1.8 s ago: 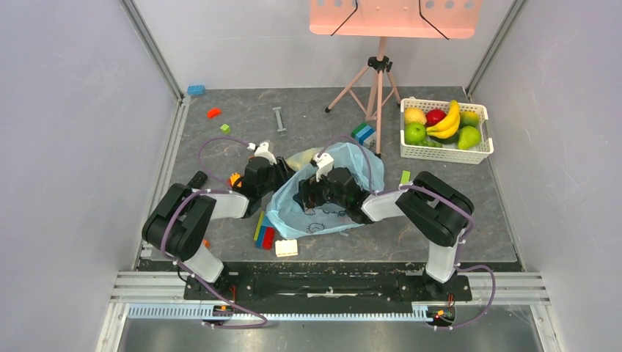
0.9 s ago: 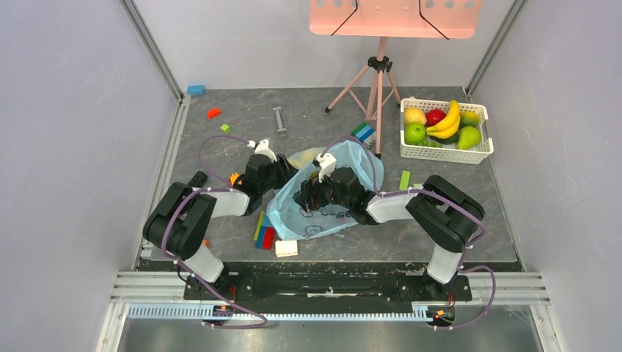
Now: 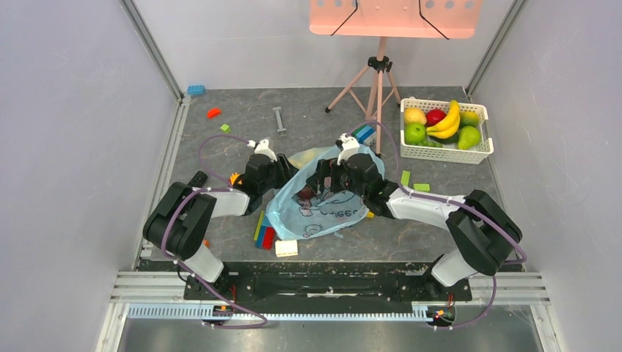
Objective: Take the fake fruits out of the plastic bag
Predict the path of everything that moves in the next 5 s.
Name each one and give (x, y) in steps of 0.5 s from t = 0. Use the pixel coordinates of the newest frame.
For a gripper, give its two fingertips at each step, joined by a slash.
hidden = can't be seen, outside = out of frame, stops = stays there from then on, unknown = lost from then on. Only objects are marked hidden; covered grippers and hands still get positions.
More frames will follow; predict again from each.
dark red fake fruit: (306, 193) (306, 193) (306, 193) (306, 193) (309, 185) (328, 163) hidden hidden hidden hidden hidden
robot's right gripper: (307, 181)/(329, 175) (298, 194)/(318, 185) (296, 196)/(317, 184) (295, 196)/(315, 184) (303, 189)/(323, 176) (317, 176)/(339, 163) (369, 128)/(397, 125) (437, 127)/(462, 138) (462, 126)/(483, 141) (465, 122)/(489, 138) (422, 108)/(451, 118)

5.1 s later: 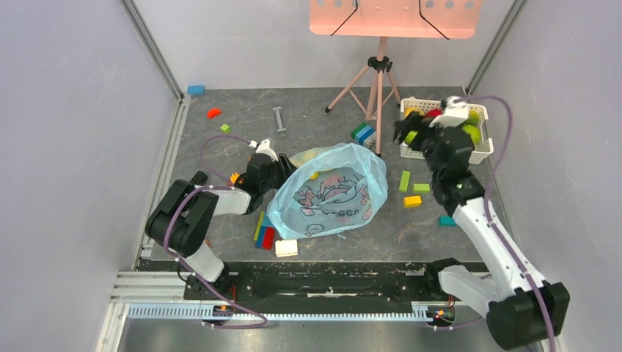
robot's left gripper: (292, 175)/(302, 172) (292, 175)/(302, 172) (292, 175)/(302, 172) (292, 175)/(302, 172) (292, 174)/(303, 172) (293, 173)/(306, 170) (285, 141)/(301, 135) (310, 133)/(321, 129) (317, 140)/(326, 138) (322, 149)/(328, 148) (326, 150)/(330, 149)
robot's right gripper: (397, 121)/(426, 125) (319, 194)/(336, 175) (317, 202)/(332, 183) (315, 177)/(339, 166) (321, 168)/(342, 166) (320, 163)/(342, 162) (320, 166)/(343, 165) (318, 165)/(342, 164) (322, 162)/(345, 160) (319, 165)/(342, 162) (318, 167)/(339, 162)

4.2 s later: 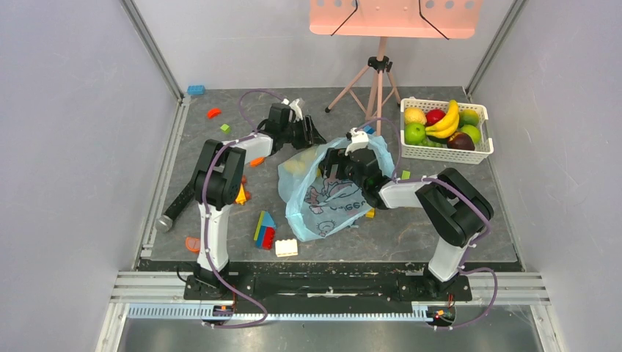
light blue plastic bag: (332, 188) (333, 187) (333, 187) (333, 187) (334, 188) (336, 192) (338, 195) (339, 195) stops
yellow fake mango: (313, 165) (313, 165) (313, 165) (313, 165) (315, 166) (329, 171) (343, 177) (359, 180) (378, 142) (407, 126) (435, 118)
robot's left gripper: (318, 145)/(326, 143) (325, 150)/(329, 149) (327, 151)/(330, 150) (330, 152)/(331, 152) (332, 155)/(333, 155) (322, 150)/(331, 149) (309, 146)/(322, 144) (287, 160)/(302, 156) (275, 179)/(291, 175) (273, 184)/(290, 180) (272, 187)/(289, 184)
robot's right gripper: (320, 163)/(342, 160) (320, 167)/(342, 163) (316, 168)/(334, 163) (315, 171)/(333, 165) (318, 173)/(329, 169) (327, 173)/(338, 168) (346, 188)/(359, 183) (361, 189)/(375, 183) (380, 149)/(397, 145) (407, 126)/(427, 127) (434, 122)/(450, 126)

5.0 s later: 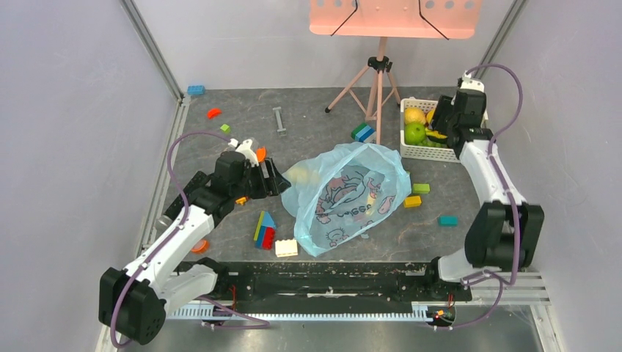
robot's left gripper: (272, 187)/(289, 184) (272, 187)/(290, 185) (272, 187)/(290, 185) (272, 188)/(290, 185) (273, 185)/(291, 181) (276, 184)/(293, 179) (276, 176)/(294, 170) (276, 177)/(294, 171) (282, 167)/(300, 161) (285, 164)/(303, 158) (288, 161)/(305, 155)
robot's right gripper: (433, 121)/(450, 125) (430, 102)/(445, 107) (427, 107)/(441, 111) (425, 105)/(449, 112) (423, 119)/(448, 124) (372, 179)/(387, 161) (338, 215)/(346, 195) (324, 213)/(332, 191) (326, 211)/(333, 190) (322, 202)/(330, 182) (320, 197)/(327, 176)

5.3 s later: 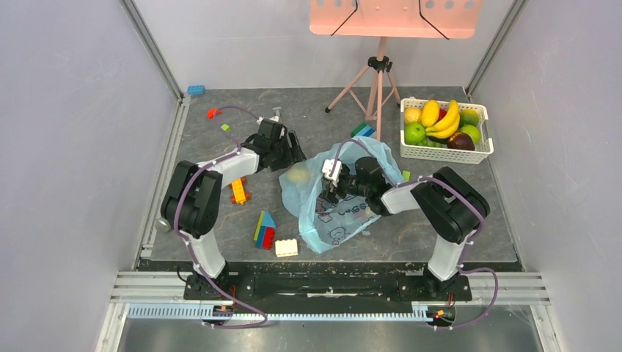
light blue plastic bag: (338, 193) (336, 182) (335, 177) (341, 180) (354, 193) (356, 196) (353, 192) (340, 188) (330, 185) stops
long yellow fake fruit: (302, 175) (302, 174) (301, 175) (306, 178) (317, 185) (318, 182) (312, 173) (323, 183) (334, 188) (349, 174) (363, 161)
robot's left gripper: (289, 165)/(305, 159) (295, 167)/(308, 163) (298, 168)/(308, 165) (299, 168)/(308, 165) (292, 170)/(308, 165) (282, 173)/(297, 163) (291, 168)/(299, 161) (294, 162)/(294, 162) (277, 150)/(277, 150) stops
robot's right gripper: (317, 194)/(323, 173) (308, 184)/(313, 163) (306, 181)/(309, 167) (314, 186)/(317, 174) (325, 193)/(330, 181) (324, 190)/(330, 180) (317, 182)/(323, 172) (318, 184)/(324, 175) (332, 200)/(339, 190) (343, 205)/(351, 195) (362, 174)/(374, 167)

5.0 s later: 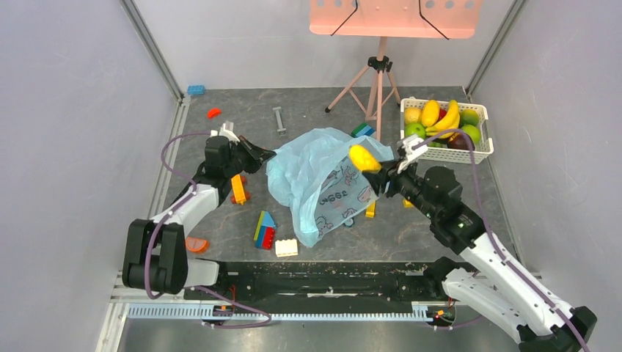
light blue plastic bag: (328, 183) (326, 193) (326, 197) (328, 198) (328, 198) (327, 198) (310, 162) (302, 102) (314, 140) (322, 172) (317, 168)
long yellow fake fruit: (364, 159) (407, 118) (449, 113) (465, 128) (465, 124) (465, 120) (466, 116) stops
robot's left gripper: (275, 154)/(275, 154) (271, 168)/(271, 168) (271, 174)/(271, 174) (272, 173)/(272, 173) (272, 173)/(272, 173) (272, 174)/(272, 173) (277, 144)/(277, 144) (271, 86)/(271, 86) (269, 97)/(279, 98) (225, 155)/(253, 150) (222, 185)/(249, 181)
robot's right gripper: (364, 171)/(376, 164) (403, 131)/(420, 131) (437, 130)/(451, 134) (465, 122)/(476, 130) (464, 110)/(476, 120) (465, 108)/(483, 123) (458, 116)/(480, 132) (457, 134)/(483, 147) (456, 141)/(483, 155) (452, 147)/(481, 159) (432, 167)/(461, 176)

